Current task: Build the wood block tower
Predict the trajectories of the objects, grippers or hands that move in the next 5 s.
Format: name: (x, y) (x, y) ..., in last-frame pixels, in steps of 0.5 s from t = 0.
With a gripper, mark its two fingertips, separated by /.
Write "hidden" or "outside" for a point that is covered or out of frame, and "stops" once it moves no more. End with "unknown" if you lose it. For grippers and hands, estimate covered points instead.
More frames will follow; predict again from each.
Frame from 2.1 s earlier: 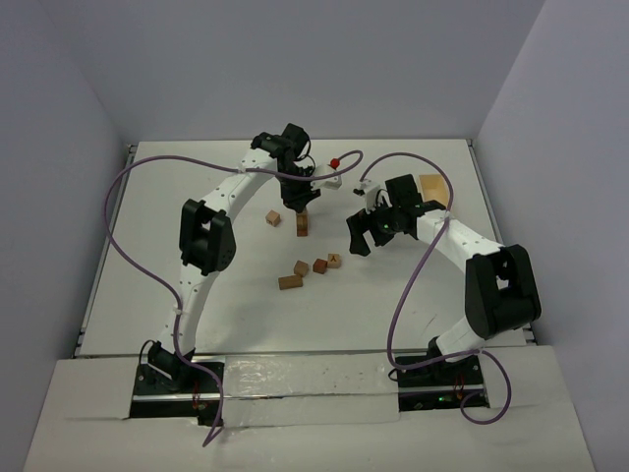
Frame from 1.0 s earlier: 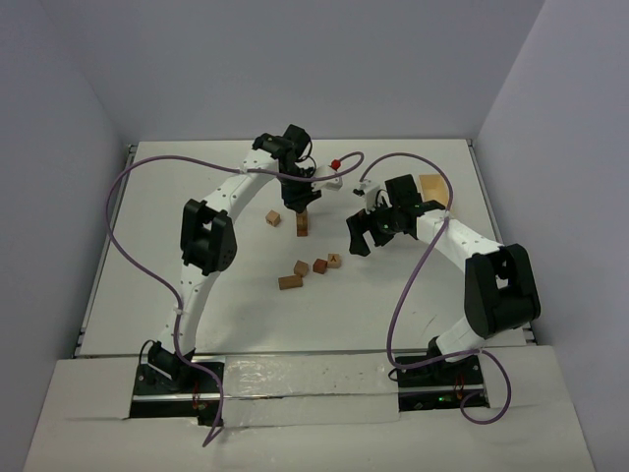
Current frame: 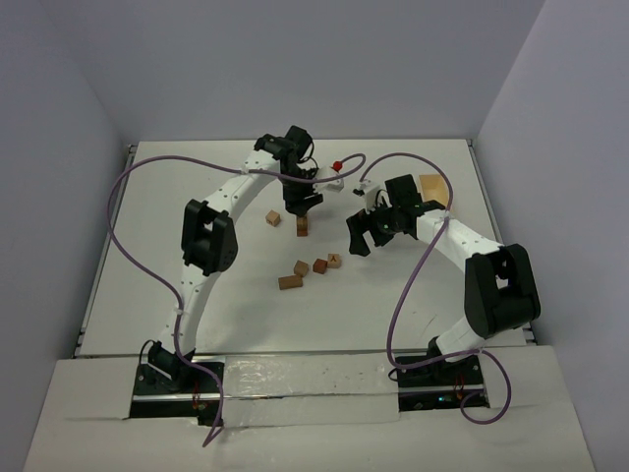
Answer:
wooden letter A cube: (334, 261) (334, 261) (334, 261) (334, 261) (334, 261) (334, 261) (334, 261) (332, 261) (317, 231) (310, 233) hidden
robot's left gripper: (302, 203)/(303, 217) (302, 197)/(304, 223) (285, 156)/(294, 187) (208, 160)/(236, 175) (210, 168)/(237, 176) (211, 168)/(239, 175) (211, 166)/(239, 174) (208, 167)/(236, 172) (186, 181)/(217, 176) (177, 182)/(209, 176) (178, 183)/(209, 175)
robot's right gripper: (351, 250)/(371, 235) (351, 250)/(371, 235) (347, 250)/(368, 233) (335, 271)/(346, 247) (335, 270)/(340, 246) (335, 269)/(340, 248) (335, 267)/(339, 249) (334, 265)/(337, 256) (317, 235)/(326, 230) (307, 236)/(318, 235) (299, 231)/(310, 231)

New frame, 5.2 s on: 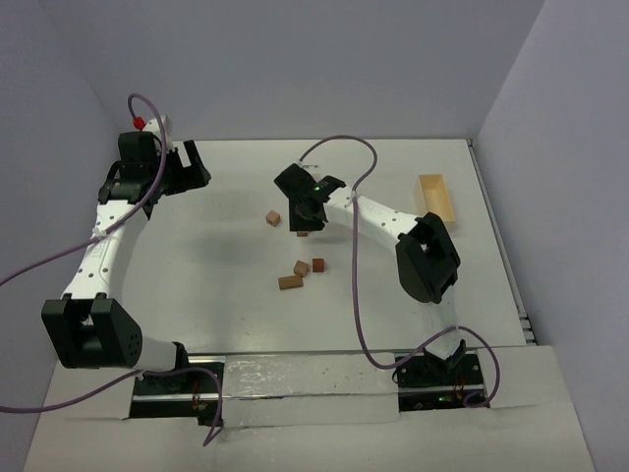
robot's left gripper: (178, 182)/(209, 175) (178, 180)/(209, 173) (178, 178)/(209, 171) (176, 169)/(208, 162) stops

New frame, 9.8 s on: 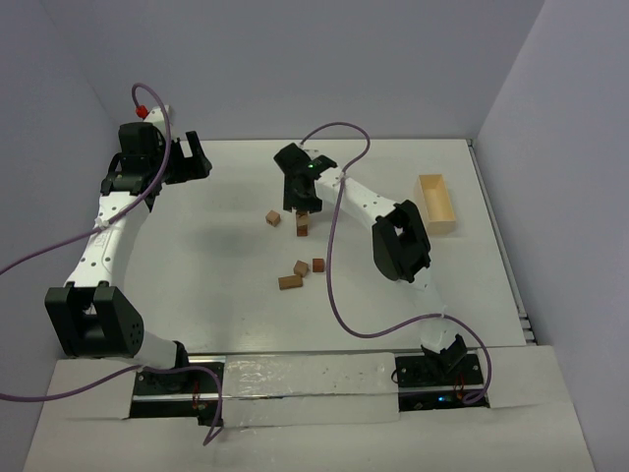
robot's left gripper: (179, 169)/(210, 164) (179, 169)/(210, 164) (179, 169)/(210, 164) (179, 169)/(210, 164) (184, 169)/(214, 165) (196, 167)/(219, 169) (201, 167)/(223, 173) (203, 171)/(224, 177) stops
robot's right gripper: (293, 210)/(311, 211) (294, 211)/(309, 211) (292, 211)/(310, 212) (288, 215)/(315, 215) (285, 215)/(316, 213) (311, 218)/(328, 194) (324, 211)/(315, 181) (318, 218)/(305, 191) (317, 228)/(307, 203) (314, 218)/(307, 192) (311, 223)/(303, 197)

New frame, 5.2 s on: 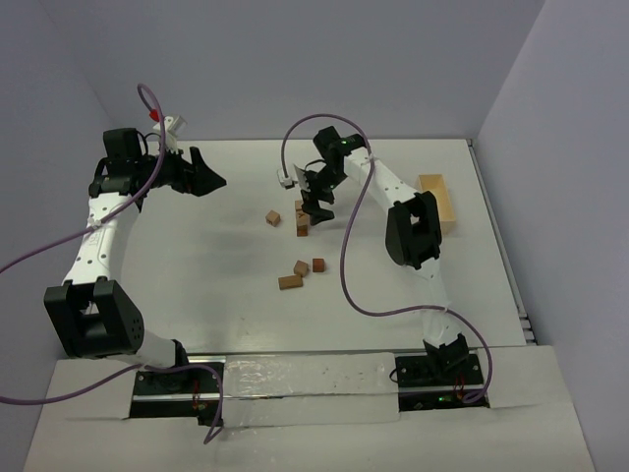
robot's right gripper: (311, 225)/(303, 200) (308, 224)/(302, 198) (306, 225)/(300, 199) (303, 223)/(298, 197) (301, 223)/(296, 197) (301, 223)/(296, 197) (301, 223)/(296, 199) (300, 222)/(297, 199) (302, 226)/(298, 201) (300, 224)/(296, 198) (297, 208)/(295, 178)

